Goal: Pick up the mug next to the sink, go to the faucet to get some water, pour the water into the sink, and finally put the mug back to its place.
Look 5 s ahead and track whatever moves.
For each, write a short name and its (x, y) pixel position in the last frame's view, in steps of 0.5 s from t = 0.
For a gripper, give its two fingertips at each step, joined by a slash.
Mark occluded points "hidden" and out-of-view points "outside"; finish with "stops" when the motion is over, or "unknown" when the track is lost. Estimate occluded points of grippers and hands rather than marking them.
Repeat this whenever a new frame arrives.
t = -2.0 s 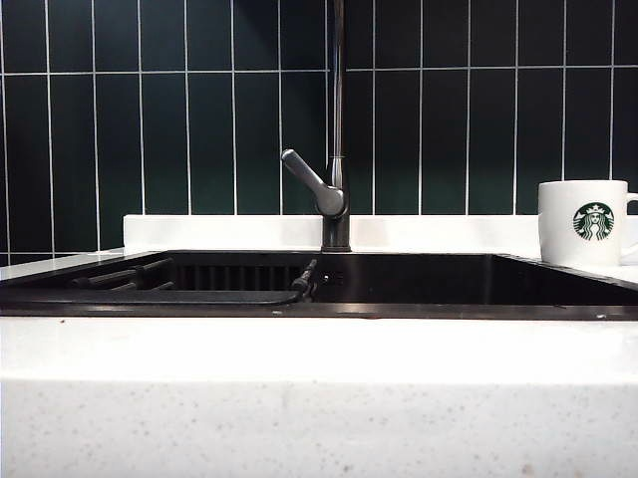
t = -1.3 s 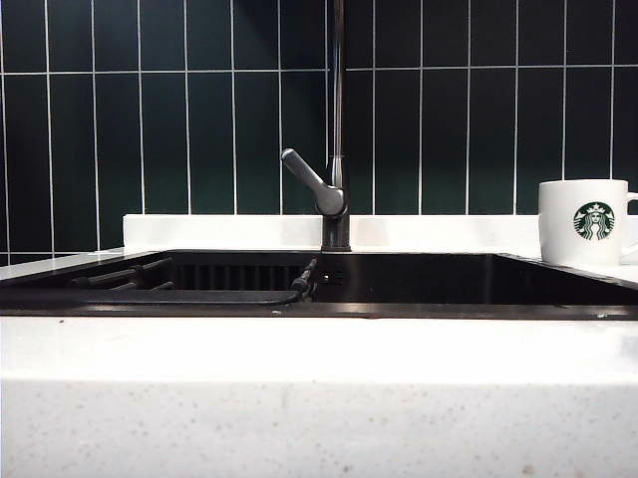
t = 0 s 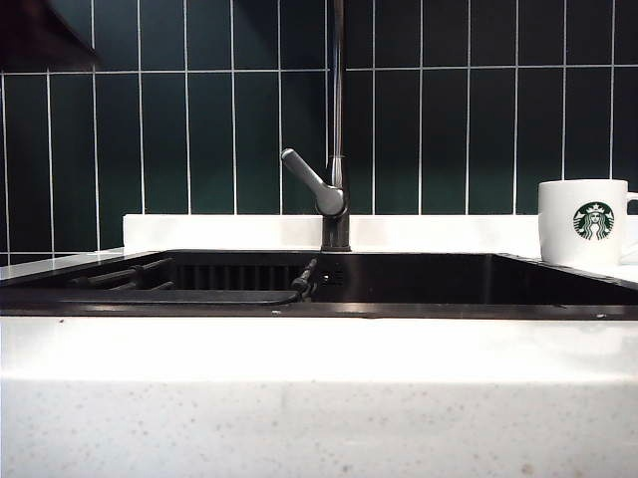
white Starbucks mug: (587, 223) (587, 223) (587, 223) (587, 223) (587, 223) (587, 223) (587, 223) (589, 223) (592, 216) (592, 199) (499, 113)
robot's left gripper: (93, 63)/(101, 59) (136, 118)/(147, 115) (167, 137)/(177, 133) (175, 139)/(184, 135) (183, 155)/(192, 152) (208, 165)/(217, 161) (216, 162)/(227, 157) (213, 176)/(229, 170) (213, 176)/(229, 170) (217, 153)/(232, 146) (243, 137)/(255, 129)
robot's right gripper: outside outside outside outside outside outside (633, 225)/outside outside outside outside (534, 111)/(536, 111)

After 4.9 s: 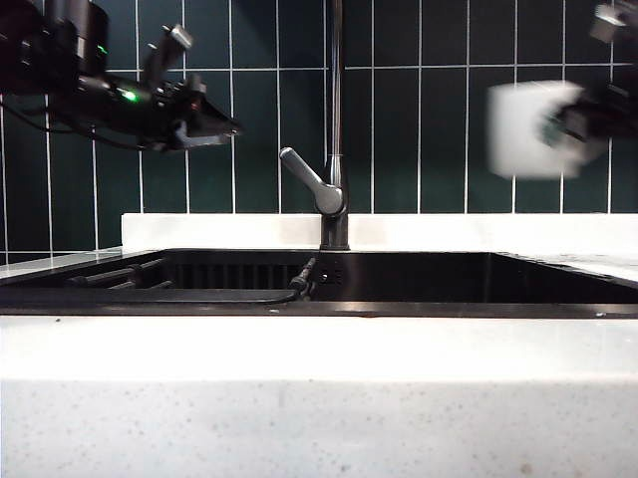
white Starbucks mug: (538, 129) (404, 74) (358, 58) (342, 44) (341, 50) (342, 57) (341, 67) (339, 76) (343, 82) (400, 86) (439, 120)
robot's left gripper: (232, 134)/(246, 126) (267, 156)/(277, 148) (292, 157)/(302, 151) (305, 150)/(313, 144) (310, 145)/(315, 138) (306, 173)/(314, 168) (303, 165)/(312, 162) (302, 163)/(312, 161) (276, 136)/(291, 130) (249, 46)/(264, 38) (208, 82)/(210, 81)
robot's right gripper: (583, 123)/(586, 122) (433, 79)/(436, 79) (395, 86)/(397, 87) (372, 67)/(374, 68) (372, 73)/(374, 74) (373, 82)/(375, 83) (373, 83)/(375, 83) (370, 93)/(373, 94) (370, 91)/(372, 91) (444, 83)/(447, 82) (462, 95)/(464, 94)

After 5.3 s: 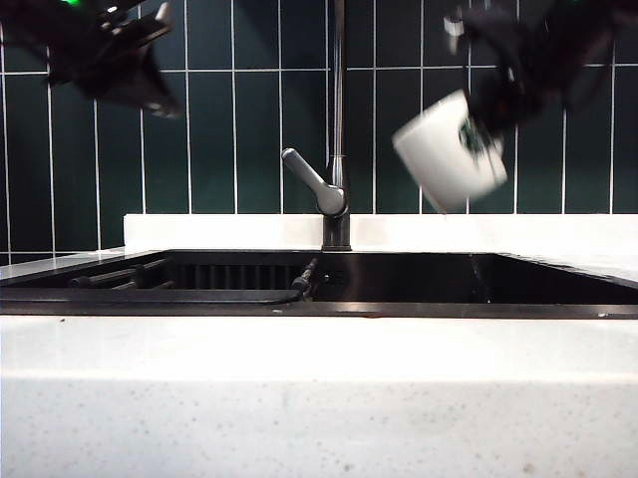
white Starbucks mug: (450, 150) (479, 239) (467, 233) (441, 219) (457, 220) (449, 193) (463, 143) (527, 129) (608, 144) (629, 173) (622, 208)
robot's left gripper: (181, 107)/(183, 107) (118, 132)/(121, 131) (106, 132)/(108, 131) (94, 134)/(97, 133) (59, 149)/(62, 148) (58, 148)/(61, 148) (10, 104)/(13, 103) outside/(0, 103) outside stops
robot's right gripper: (473, 131)/(475, 130) (480, 196)/(481, 194) (439, 182)/(439, 180) (402, 169)/(401, 166) (410, 170)/(409, 167) (424, 175)/(424, 172) (486, 99)/(488, 97) (566, 110)/(569, 109) outside outside outside

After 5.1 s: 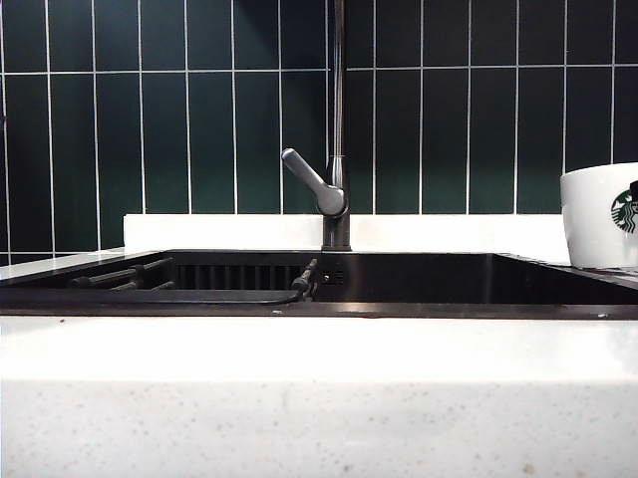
white Starbucks mug: (620, 215) (619, 213) (628, 211) hidden hidden (636, 223) stops

